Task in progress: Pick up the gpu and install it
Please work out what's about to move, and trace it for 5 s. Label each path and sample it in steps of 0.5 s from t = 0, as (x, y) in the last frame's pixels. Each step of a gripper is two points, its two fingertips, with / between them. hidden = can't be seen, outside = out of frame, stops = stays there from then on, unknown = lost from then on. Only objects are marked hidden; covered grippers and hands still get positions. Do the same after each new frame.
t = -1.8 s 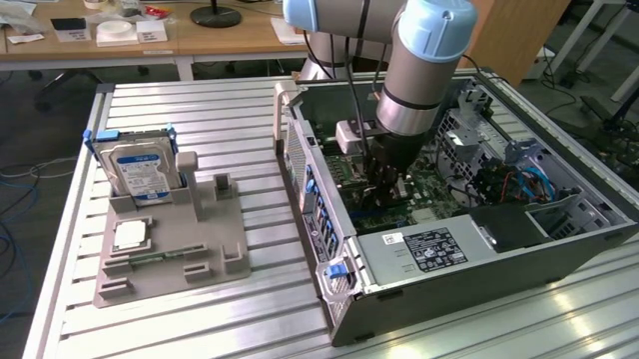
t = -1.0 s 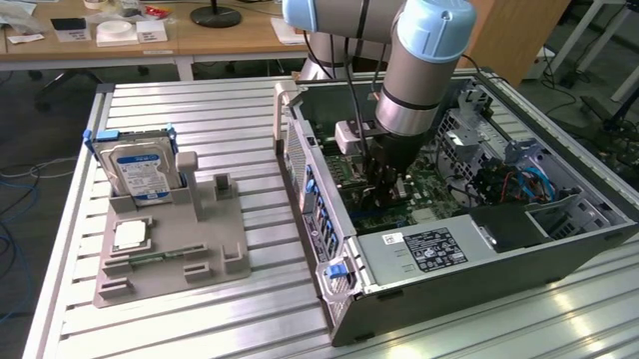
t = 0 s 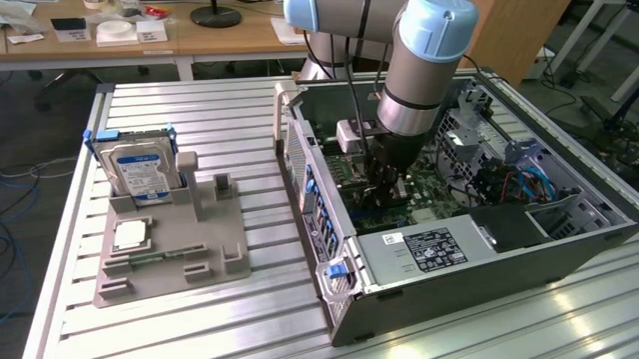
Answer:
black robot gripper: (379, 191)/(378, 186) (378, 191)/(377, 186) (377, 191)/(376, 186) (377, 194)/(376, 189) (376, 198)/(375, 192) (377, 200)/(375, 189) (380, 200)/(375, 177) (384, 194)/(377, 170) (385, 189)/(379, 167) (384, 187)/(379, 170) (383, 185)/(380, 172)

